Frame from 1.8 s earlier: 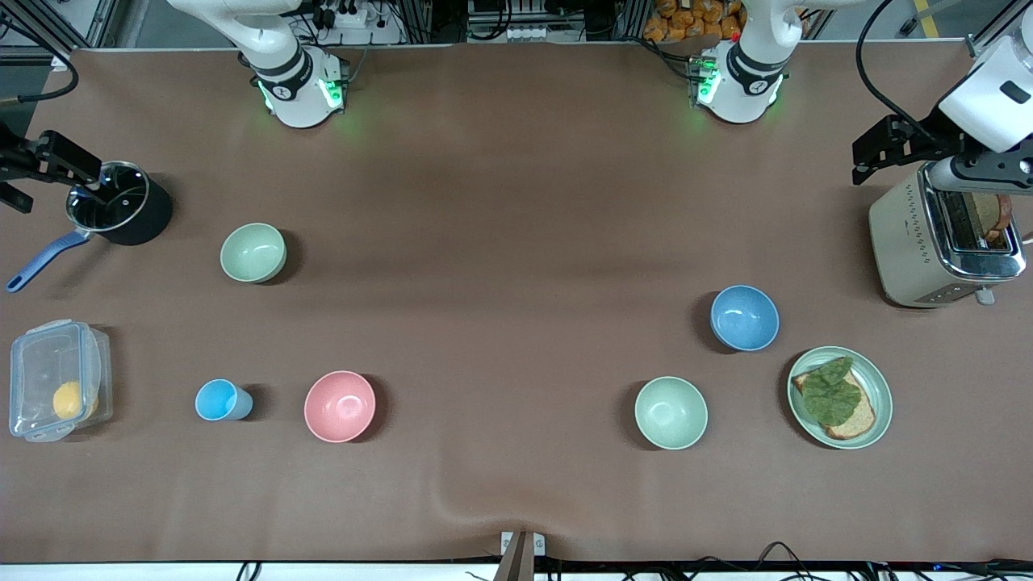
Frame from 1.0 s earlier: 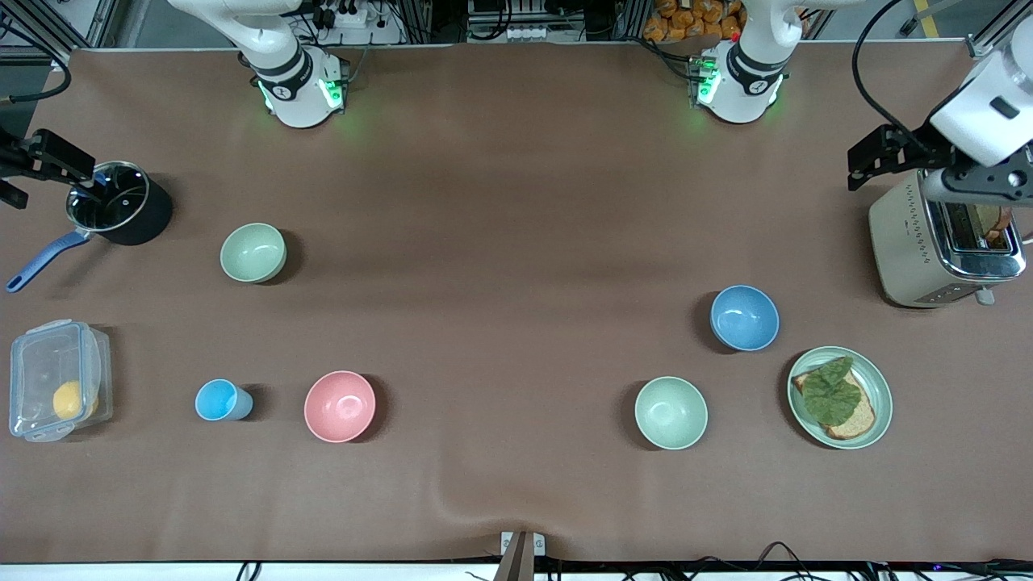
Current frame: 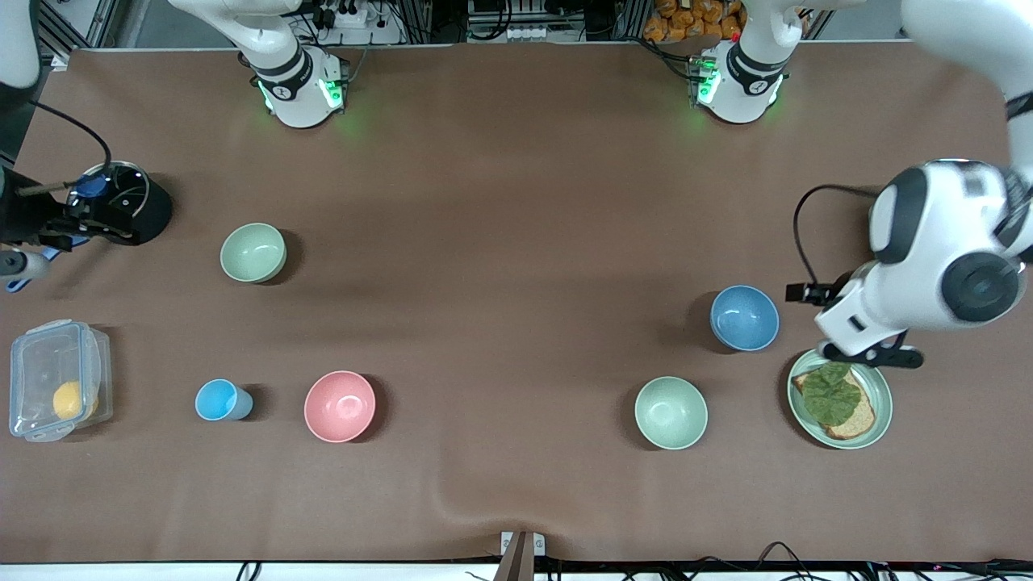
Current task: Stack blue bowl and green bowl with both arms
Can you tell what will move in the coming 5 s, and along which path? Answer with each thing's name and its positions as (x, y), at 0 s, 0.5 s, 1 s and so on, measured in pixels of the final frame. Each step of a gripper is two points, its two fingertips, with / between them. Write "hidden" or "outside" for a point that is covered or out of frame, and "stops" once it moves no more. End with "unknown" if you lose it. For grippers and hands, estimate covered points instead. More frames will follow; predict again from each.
green bowl: (253, 253) (253, 253) (253, 253) (253, 253) (253, 253) (253, 253) (253, 256) (281, 257) (354, 258) (427, 246) (481, 233)
blue bowl: (744, 318) (744, 318) (744, 318) (744, 318) (744, 318) (749, 315) (754, 316) (757, 319) (772, 316) (731, 302) (669, 283)
robot's left gripper: (797, 297)/(853, 301) (791, 321)/(841, 322) (773, 323)/(820, 325) (762, 320)/(807, 323) (763, 319)/(806, 318) (763, 318)/(799, 316) (775, 319)/(782, 318) (780, 320)/(785, 320) (803, 318)/(806, 318) (772, 305)/(774, 305) (684, 279)/(687, 278)
robot's right gripper: (74, 245)/(136, 239) (103, 256)/(158, 253) (144, 262)/(192, 260) (162, 255)/(203, 252) (190, 255)/(222, 252) (214, 259)/(227, 258) (220, 259)/(222, 259) (244, 257)/(245, 256) (323, 257)/(325, 257) (404, 240)/(405, 240) (457, 225)/(458, 225)

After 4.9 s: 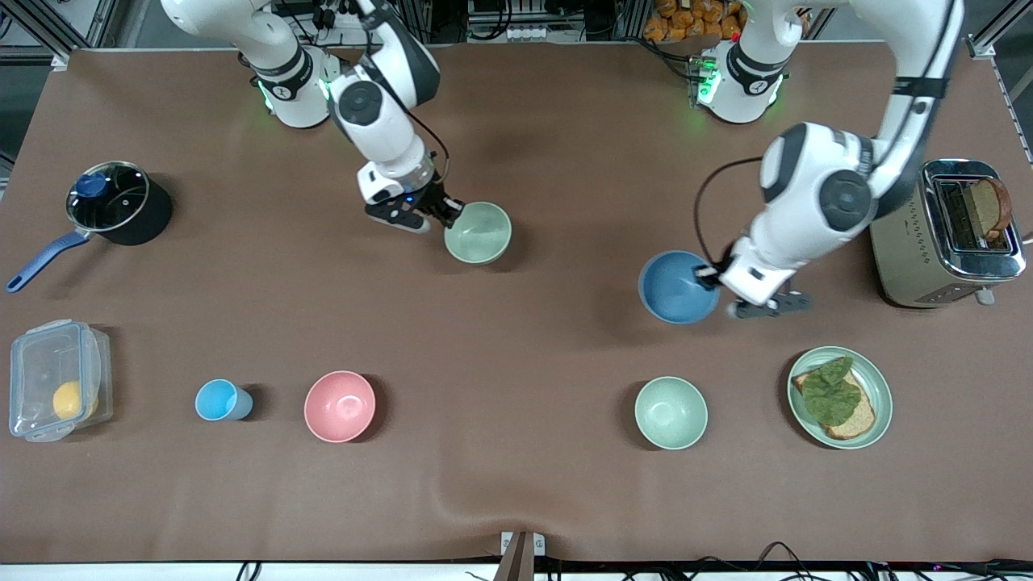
blue bowl: (680, 287) (635, 270) (597, 254) (565, 241) (535, 231) (513, 231) (492, 231) stops
robot's left gripper: (705, 286)/(708, 286) (644, 259)/(646, 259) (638, 257)/(641, 256) (587, 233)/(589, 232) (559, 226)/(561, 226) (531, 226)/(533, 225) (517, 222)/(520, 221) (517, 229)/(519, 228) (510, 230)/(523, 225) (509, 236)/(547, 219) (559, 271)/(600, 248)
robot's right gripper: (449, 225)/(450, 225) (464, 226)/(468, 227) (451, 225)/(480, 240) (439, 235)/(455, 268) (449, 237)/(460, 271) (453, 238)/(464, 273) (453, 238)/(465, 272) (454, 238)/(465, 272) (456, 238)/(468, 272) (434, 240)/(451, 273) (367, 255)/(391, 285)

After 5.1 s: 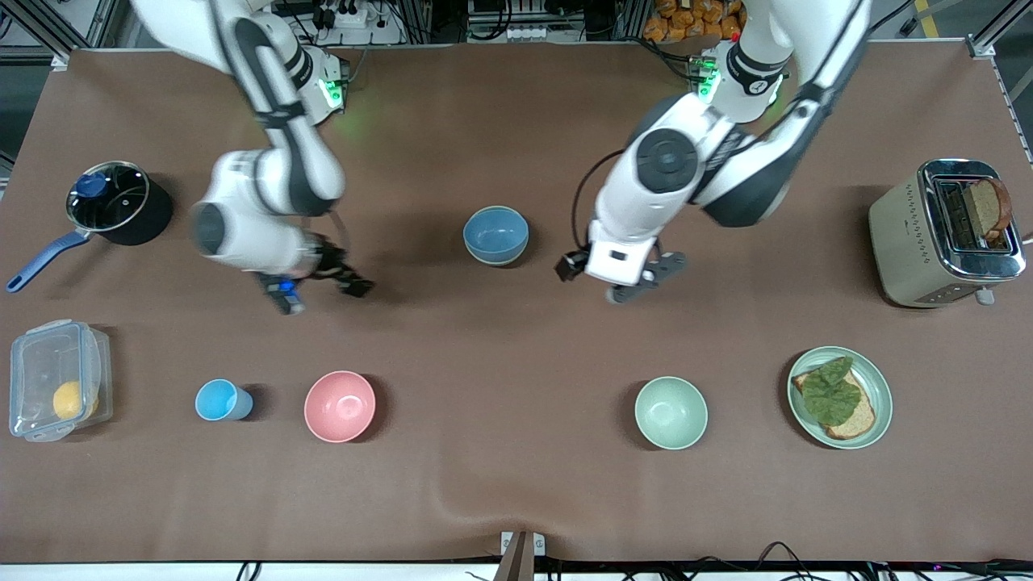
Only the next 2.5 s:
robot's left gripper: (572, 276)/(614, 252) (681, 289)/(732, 265) (782, 271)/(843, 253) (820, 210)/(891, 202) (818, 195)/(886, 193) (859, 191)/(927, 191)
robot's right gripper: (343, 256)/(368, 285) (253, 249)/(283, 276) (162, 242)/(197, 266) (100, 239)/(147, 257) (50, 236)/(102, 246) (52, 214)/(113, 225)

